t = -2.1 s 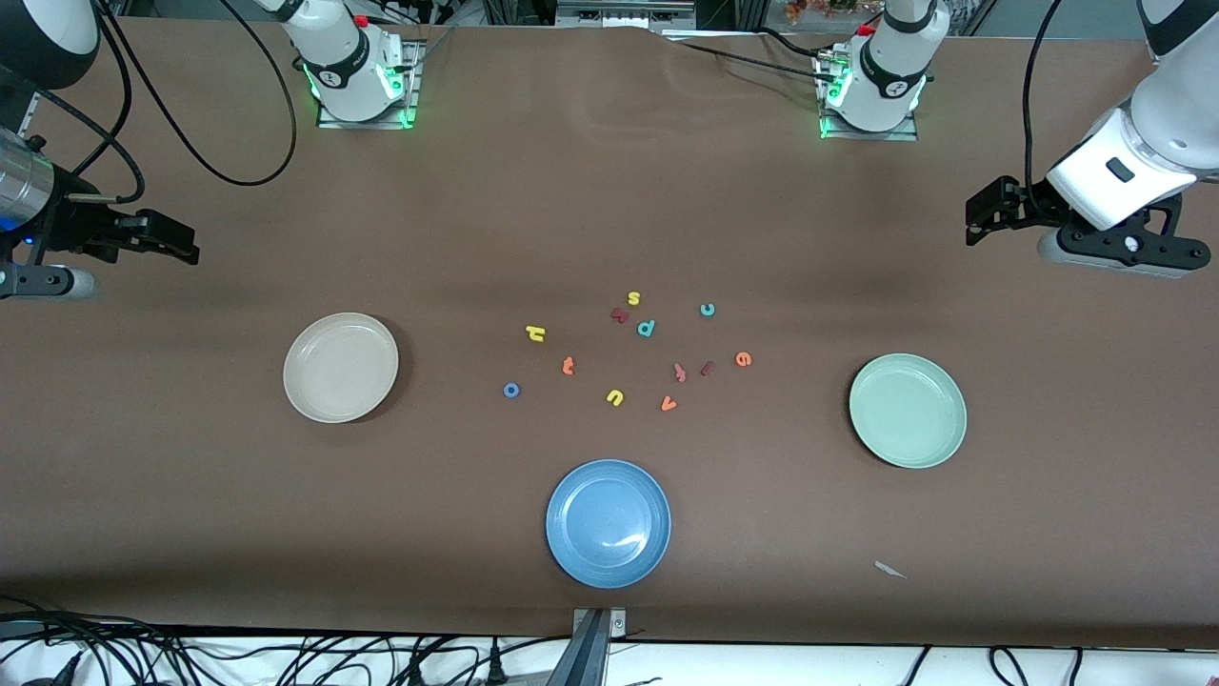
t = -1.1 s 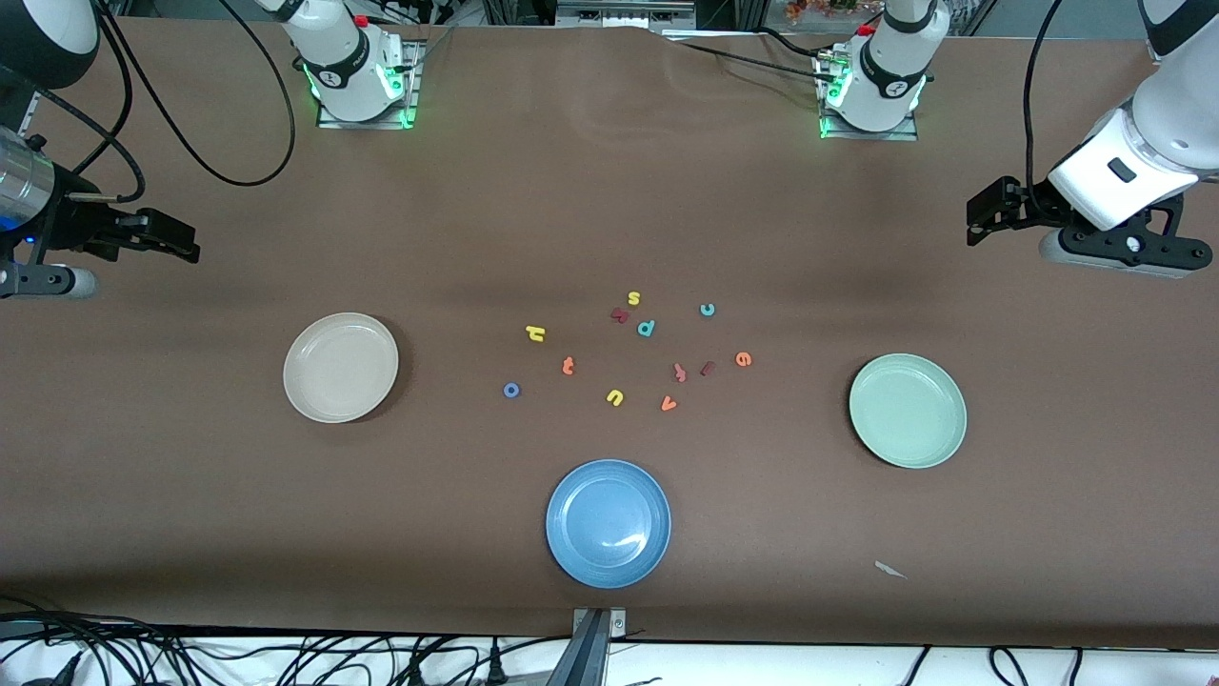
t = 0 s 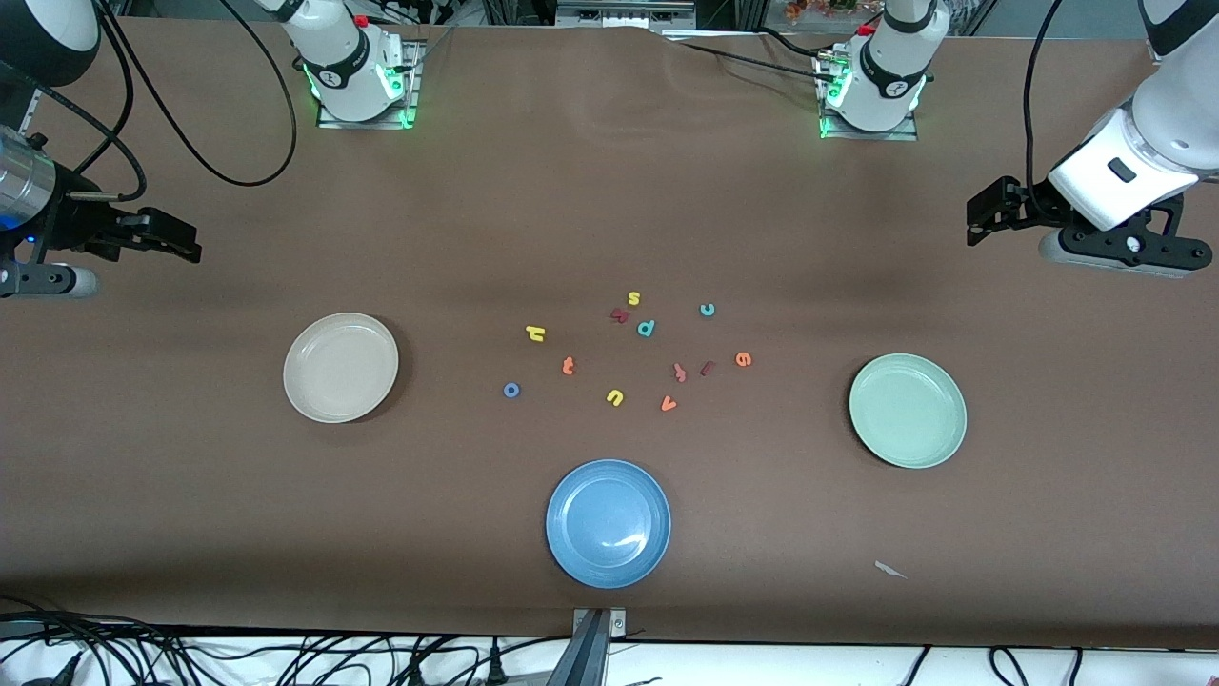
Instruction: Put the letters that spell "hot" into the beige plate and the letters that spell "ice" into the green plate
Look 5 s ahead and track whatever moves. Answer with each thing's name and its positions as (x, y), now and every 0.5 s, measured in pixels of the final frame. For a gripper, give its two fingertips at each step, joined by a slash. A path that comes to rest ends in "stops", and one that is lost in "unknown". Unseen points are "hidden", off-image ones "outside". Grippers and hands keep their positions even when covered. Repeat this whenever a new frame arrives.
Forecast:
robot's left gripper: (971, 238)/(1046, 249) (971, 238)/(1046, 249) (971, 238)/(1046, 249) (971, 238)/(1046, 249) (971, 238)/(1046, 249) (971, 238)/(1046, 249) (971, 238)/(1046, 249) (971, 238)/(1046, 249) (971, 238)/(1046, 249) (971, 238)/(1046, 249) (928, 254)/(997, 268)

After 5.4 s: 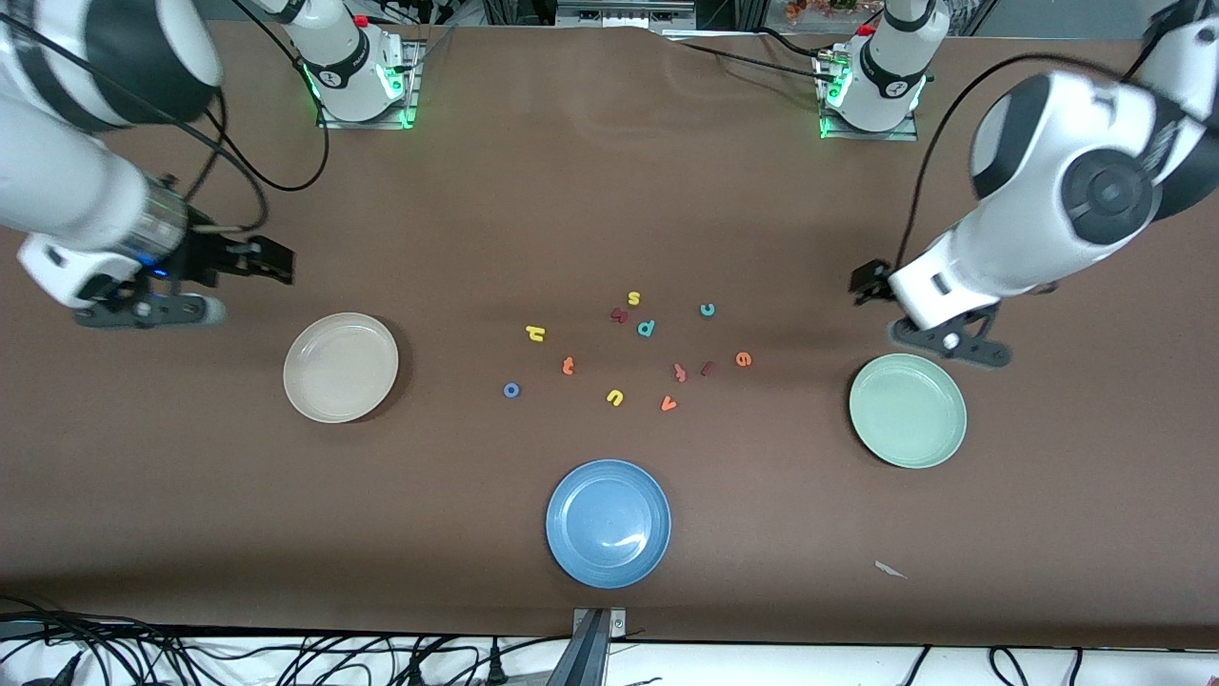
orange letter e: (743, 358) hidden hidden hidden hidden hidden hidden hidden hidden (893, 406) (893, 406)
robot's left gripper: (860, 297)/(923, 314) (768, 348)/(821, 367) (733, 363)/(775, 378) (734, 367)/(762, 376) (728, 363)/(756, 372) (737, 365)/(751, 369) (779, 371)/(794, 374) (871, 390)/(888, 393) (871, 393)/(909, 402) (771, 375)/(820, 400) (703, 350)/(745, 380)
robot's right gripper: (218, 281)/(288, 278) (349, 333)/(411, 331) (450, 359)/(503, 366) (479, 385)/(529, 393) (485, 389)/(530, 397) (492, 389)/(526, 395) (499, 392)/(518, 396) (502, 393)/(516, 395) (471, 397)/(487, 398) (386, 389)/(402, 388) (340, 375)/(356, 373)

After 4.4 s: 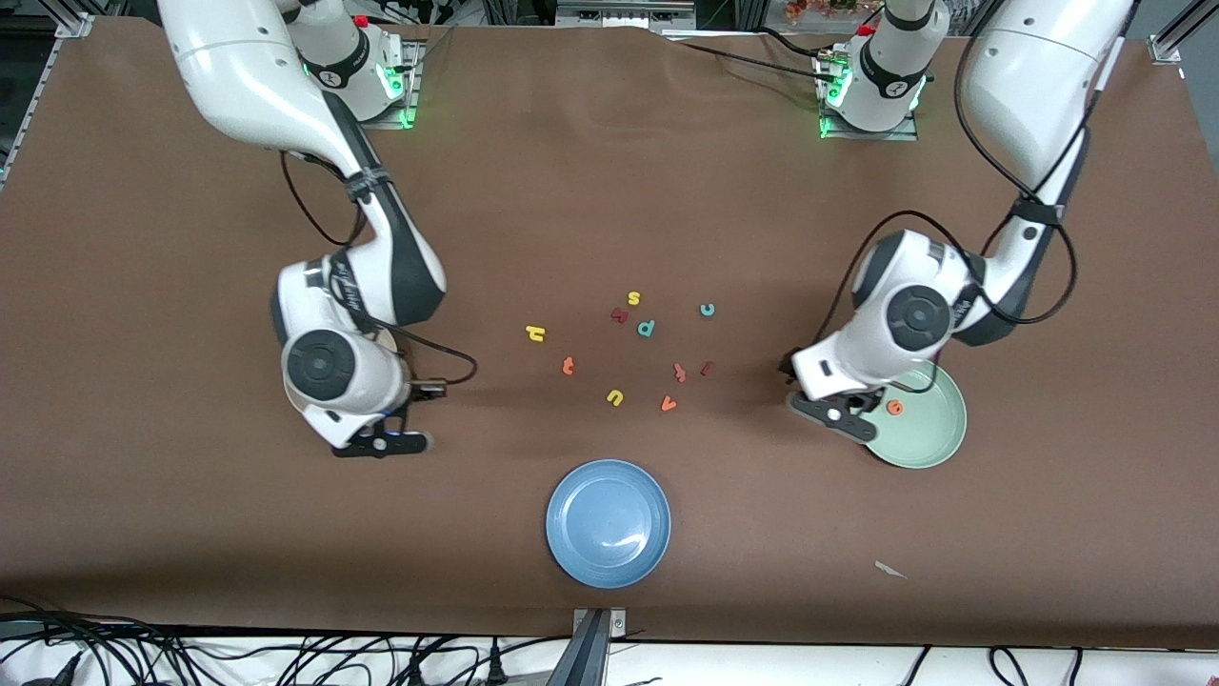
dark red letter i: (707, 368) hidden hidden hidden hidden hidden hidden hidden (872, 400) stops
robot's left gripper: (788, 378)/(837, 401) (710, 351)/(753, 381) (696, 353)/(733, 381) (694, 357)/(722, 379) (701, 367)/(712, 376) (731, 379)/(736, 382) (856, 393)/(861, 395) (861, 385)/(882, 397) (786, 354)/(834, 377) (702, 312)/(752, 321) (686, 299)/(726, 303)
robot's right gripper: (402, 395)/(418, 394) (343, 374)/(360, 372) (342, 375)/(359, 372) (332, 369)/(381, 363) (414, 346)/(463, 350) (483, 328)/(529, 341) (508, 332)/(552, 347) (510, 333)/(548, 347) (515, 333)/(548, 345) stops

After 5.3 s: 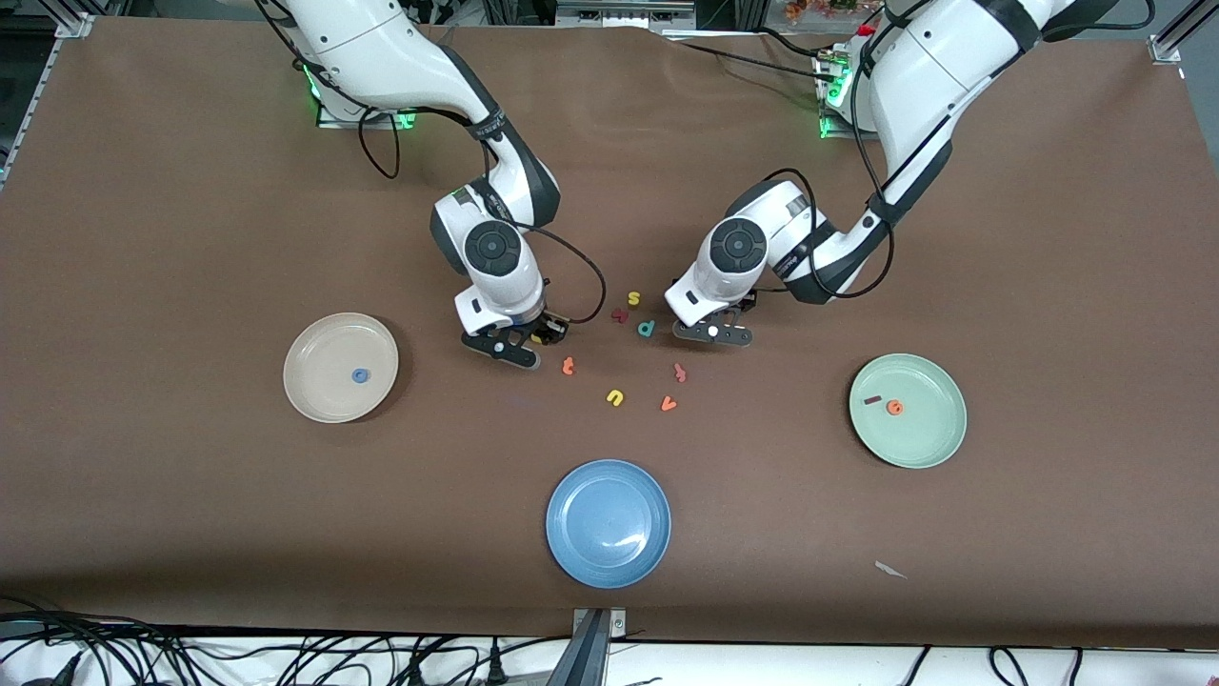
yellow letter h: (535, 333) (535, 337) (465, 342) (396, 347) (337, 351) hidden hidden (347, 364) stops
robot's left gripper: (688, 301)/(722, 306) (695, 305)/(713, 307) (720, 320)/(734, 322) (814, 351)/(830, 353) (902, 369)/(917, 372) (886, 375)/(932, 383) (874, 323)/(939, 341) (916, 285)/(991, 300) (942, 298)/(1022, 307) (939, 275)/(1010, 277) (940, 251)/(1011, 254)
robot's right gripper: (525, 334)/(544, 340) (524, 336)/(542, 342) (459, 359)/(480, 362) (369, 355)/(391, 354) (322, 356)/(344, 354) (344, 356)/(393, 355) (443, 346)/(492, 353) (506, 356)/(555, 365) (527, 357)/(571, 371) (545, 357)/(585, 370) (554, 360)/(577, 368)

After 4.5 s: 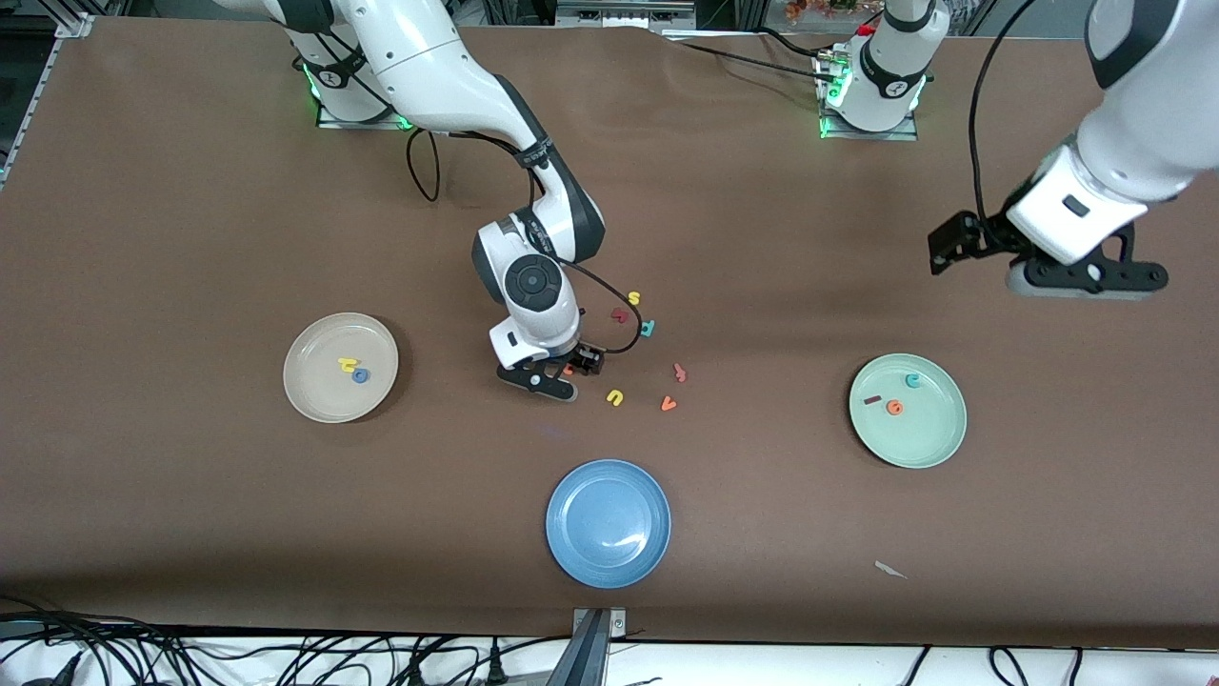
orange letter t: (568, 364) (568, 364) (567, 364) (496, 372) (426, 379) (408, 369) (390, 359) (375, 351) stops
robot's right gripper: (545, 358)/(585, 370) (556, 361)/(575, 367) (561, 362)/(570, 365) (522, 376)/(532, 379) (413, 374)/(423, 375) (364, 349)/(374, 348) (347, 349)/(384, 348) (333, 345)/(385, 343) (309, 341)/(363, 339) (241, 313)/(299, 313) (146, 240)/(215, 241)

